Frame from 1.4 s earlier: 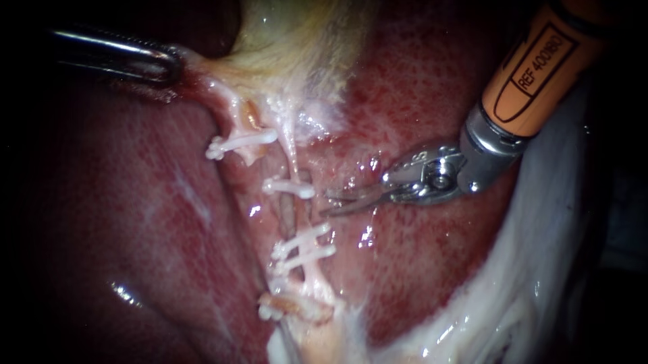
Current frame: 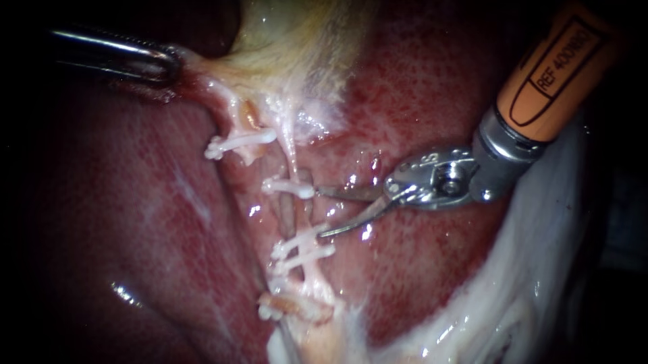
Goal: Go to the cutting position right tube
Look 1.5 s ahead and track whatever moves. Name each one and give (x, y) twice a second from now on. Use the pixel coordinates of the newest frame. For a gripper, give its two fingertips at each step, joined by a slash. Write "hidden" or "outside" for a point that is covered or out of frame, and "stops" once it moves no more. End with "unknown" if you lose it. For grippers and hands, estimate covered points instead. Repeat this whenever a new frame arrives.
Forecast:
thin tissue tube with white clips: (302, 210) (302, 210) (294, 212) (286, 212)
right gripper: (315, 191)/(318, 236) (298, 203)/(293, 246) (267, 211)/(271, 251) (234, 209)/(244, 246)

